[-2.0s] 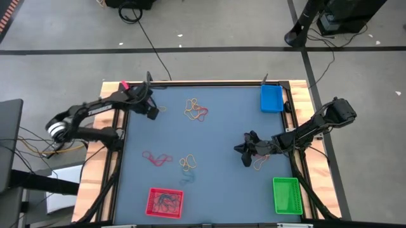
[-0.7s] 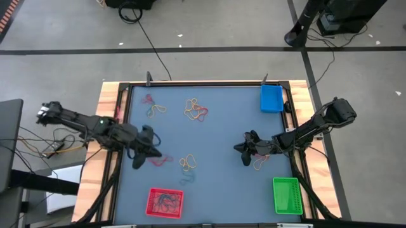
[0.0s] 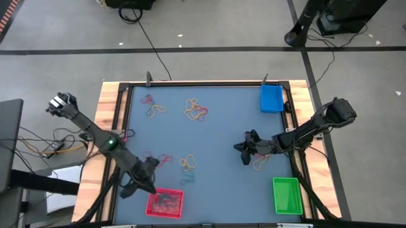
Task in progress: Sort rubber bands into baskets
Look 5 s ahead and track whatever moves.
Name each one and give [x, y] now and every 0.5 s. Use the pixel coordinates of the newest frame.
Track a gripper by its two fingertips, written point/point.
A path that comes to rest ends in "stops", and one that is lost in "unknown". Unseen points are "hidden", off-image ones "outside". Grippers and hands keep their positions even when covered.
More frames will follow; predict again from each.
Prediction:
red rubber band: [147, 99] [147, 99] [147, 99] [147, 99] hidden hidden hidden hidden hidden [160, 103] [160, 102]
robot's left gripper: [155, 193]/[155, 194] [159, 196]/[159, 198] [162, 174]/[161, 179] [160, 123]/[163, 128] [153, 99]/[157, 101] [152, 103]/[156, 105] [153, 103]/[155, 104] [157, 104]/[157, 105] [159, 102]/[160, 103] [153, 106]/[156, 109] [152, 108]/[154, 109]

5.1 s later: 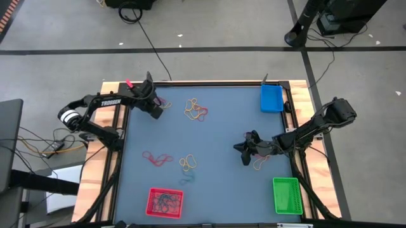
green rubber band: hidden hidden hidden hidden hidden hidden hidden [159, 129] [163, 158] [163, 187] [159, 203]
robot's left gripper: [152, 108]/[153, 108] [155, 109]/[156, 110] [155, 113]/[158, 115] [155, 112]/[157, 113] [155, 113]/[156, 113] [155, 114]/[155, 114] [153, 112]/[153, 112] [160, 128]/[160, 128] [164, 157]/[164, 157] [161, 185]/[161, 185] [156, 208]/[156, 208]

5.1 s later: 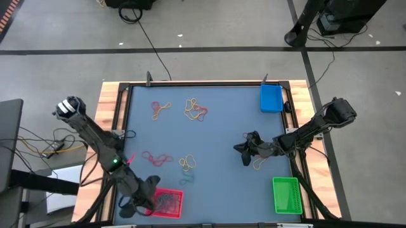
robot's left gripper: [153, 211]/[153, 211] [160, 199]/[160, 201] [176, 172]/[176, 177] [187, 174]/[186, 179] [190, 173]/[189, 178] [189, 174]/[188, 177] [189, 176]/[189, 176] [193, 175]/[193, 175] [188, 171]/[188, 171] [167, 183]/[167, 183] [157, 200]/[157, 200]

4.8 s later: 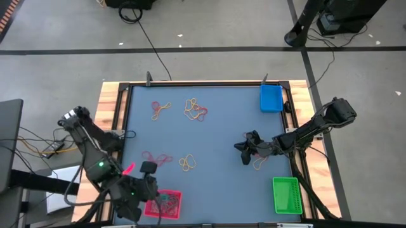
robot's left gripper: [159, 194]/[159, 194] [156, 207]/[156, 207] [158, 201]/[158, 201] [163, 202]/[161, 205] [175, 183]/[174, 186] [186, 163]/[185, 165] [200, 141]/[199, 143] [196, 128]/[196, 131] [187, 126]/[187, 129] [184, 127]/[184, 129] [184, 129]/[184, 131]
robot's right gripper: [234, 146]/[235, 145] [234, 146]/[235, 145] [234, 147]/[234, 146] [232, 151]/[233, 148] [230, 141]/[231, 138] [236, 131]/[238, 128] [229, 119]/[232, 115] [212, 111]/[215, 107] [204, 110]/[206, 106] [205, 112]/[207, 109] [213, 112]/[213, 111]

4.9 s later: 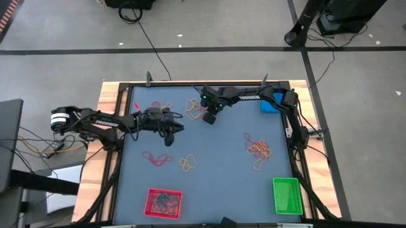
red rubber band: [156, 108] [156, 108] [156, 108] [156, 108] [156, 108] hidden [156, 108] [156, 108] [157, 108] [171, 103] [189, 105]
red rubber band: [202, 113] hidden hidden hidden hidden hidden [270, 103] hidden hidden [270, 103] hidden
robot's left gripper: [184, 127]/[184, 129] [182, 128]/[182, 130] [182, 125]/[183, 127] [182, 124]/[183, 126] [180, 117]/[181, 118] [173, 110]/[175, 112] [169, 101]/[173, 105] [156, 103]/[161, 106] [158, 105]/[162, 107] [167, 98]/[167, 98] [195, 105]/[195, 105]
robot's right gripper: [211, 112]/[211, 112] [228, 102]/[228, 102] [247, 94]/[247, 94] [256, 95]/[256, 95] [262, 95]/[262, 95] [273, 96]/[274, 95] [260, 92]/[267, 88] [241, 93]/[248, 88] [240, 99]/[246, 94] [230, 112]/[235, 108] [218, 115]/[221, 110]

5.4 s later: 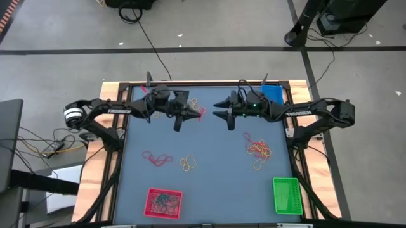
robot's left gripper: [201, 115]/[201, 115] [202, 121]/[202, 121] [202, 119]/[202, 119] [202, 118]/[202, 118] [201, 118]/[201, 118] [201, 118]/[201, 118] [196, 109]/[196, 112] [192, 108]/[193, 111] [191, 106]/[192, 110] [187, 107]/[189, 110] [190, 105]/[191, 108]
robot's right gripper: [213, 113]/[214, 106] [211, 117]/[210, 109] [203, 118]/[202, 111] [200, 118]/[200, 117] [201, 119]/[200, 114] [201, 117]/[200, 116] [215, 108]/[215, 108] [252, 95]/[252, 95] [267, 97]/[269, 96] [270, 96]/[279, 93] [273, 98]/[282, 94]

